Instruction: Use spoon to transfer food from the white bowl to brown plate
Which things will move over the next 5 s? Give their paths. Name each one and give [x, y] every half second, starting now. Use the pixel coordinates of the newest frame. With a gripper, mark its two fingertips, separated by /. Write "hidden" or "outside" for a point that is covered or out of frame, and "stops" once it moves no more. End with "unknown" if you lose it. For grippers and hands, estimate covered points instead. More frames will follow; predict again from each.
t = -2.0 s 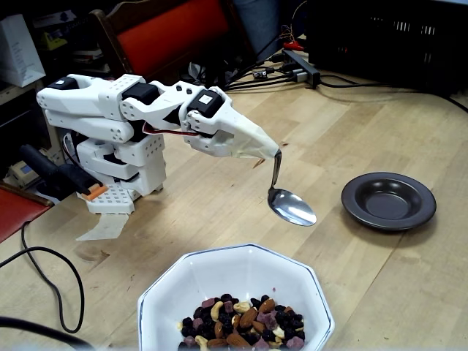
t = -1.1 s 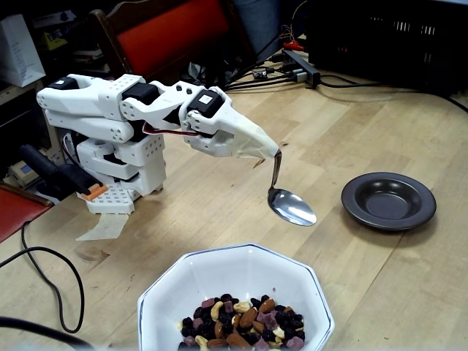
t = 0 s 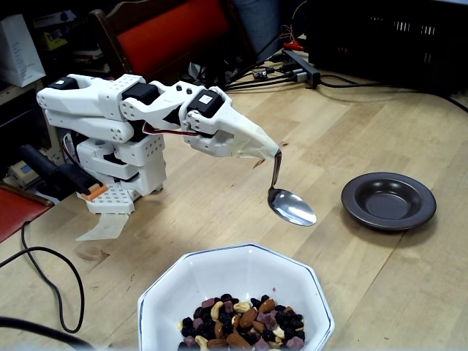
metal spoon: [287, 197] [287, 197] [287, 197] [287, 197] [287, 197] [287, 197] [288, 193] [295, 167] [313, 138] [315, 143] [260, 180]
white taped gripper: [279, 149]/[273, 156] [279, 149]/[273, 156] [279, 149]/[273, 156] [279, 149]/[273, 156] [279, 149]/[273, 156] [279, 149]/[273, 156] [279, 144]/[274, 151] [283, 116]/[278, 123] [300, 81]/[295, 89] [304, 82]/[298, 91] [250, 113]/[243, 122]

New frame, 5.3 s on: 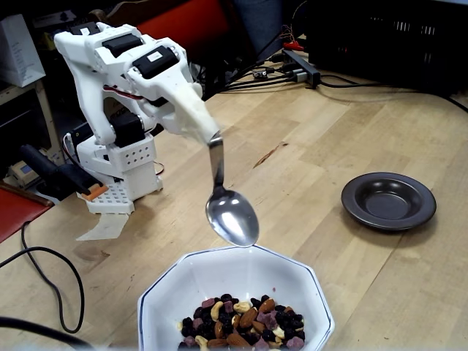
metal spoon: [227, 203] [217, 234] [204, 263] [194, 281] [196, 282] [199, 281] [202, 290] [208, 303] [216, 309] stops
white taped gripper: [218, 132]/[210, 140] [210, 166]/[202, 173] [203, 197]/[195, 203] [207, 219]/[198, 223] [220, 223]/[211, 226] [227, 222]/[218, 225] [231, 234]/[223, 237] [241, 254]/[232, 257] [250, 258]/[241, 261] stops

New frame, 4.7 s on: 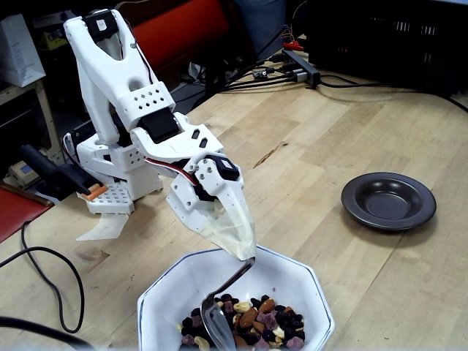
metal spoon: [220, 309] [217, 310] [207, 310] [196, 311] [188, 312] [236, 291] [247, 287] [250, 285] [284, 271] [285, 275] [272, 284]
white octagonal bowl: [236, 307] [236, 307] [236, 307] [236, 307] [236, 307] [236, 307] [241, 305] [243, 304] [247, 301] stops
spoonful of nuts and raisins: [223, 322] [223, 322] [222, 322] [221, 322] [222, 320] [249, 296] [258, 294] [261, 293] [294, 278] [293, 284] [283, 298]
dark raisin: [256, 303] [256, 303] [256, 303] [256, 303] [256, 303] [268, 279] [282, 278] [285, 277] [324, 276] [358, 292] [358, 292]
white taped gripper: [254, 255]/[245, 259] [252, 260]/[243, 264] [243, 260]/[234, 263] [234, 260]/[225, 263] [228, 266]/[219, 268] [265, 242]/[257, 246] [269, 235]/[261, 239] [270, 234]/[262, 239] [293, 214]/[285, 221] [291, 216]/[283, 224] [278, 223]/[270, 230]

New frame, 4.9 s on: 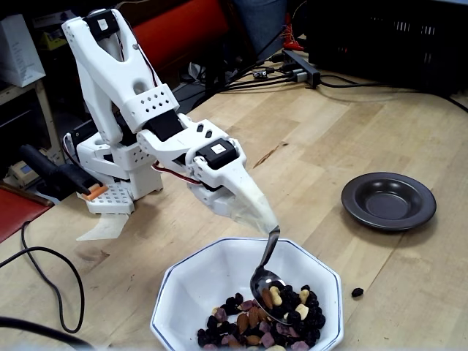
metal spoon: [271, 286] [277, 277] [284, 255] [332, 179] [348, 175] [356, 140] [361, 119] [359, 131] [357, 142] [353, 163] [355, 174]
spoonful of nuts and raisins: [282, 300] [287, 292] [296, 271] [343, 189] [354, 184] [362, 148] [367, 127] [364, 138] [363, 149] [366, 173] [372, 192]
white taped gripper: [278, 225]/[270, 233] [279, 214]/[271, 222] [279, 192]/[272, 200] [313, 117]/[308, 126] [333, 118]/[329, 127] [341, 90]/[337, 99] [345, 73]/[342, 81] [347, 84]/[344, 92] [347, 94]/[344, 102] [347, 115]/[344, 123] [351, 126]/[347, 133]

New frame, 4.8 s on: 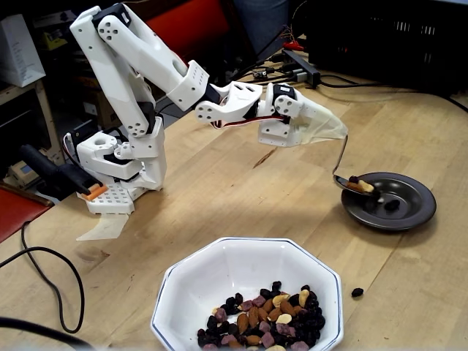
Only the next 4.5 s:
metal spoon: [351, 178] [362, 169] [367, 173] [366, 187] [366, 167] [347, 184] [327, 158] [302, 139] [267, 195] [272, 195]
spoonful of nuts and raisins: [367, 190] [380, 195] [385, 198] stops
white taped gripper: [347, 130]/[344, 137] [357, 120]/[353, 127] [361, 122]/[357, 128] [362, 134]/[357, 141] [355, 110]/[351, 118] [345, 127]/[340, 135] [321, 101]/[316, 109] [291, 81]/[286, 90] [259, 135]/[252, 143] [259, 135]/[253, 144]

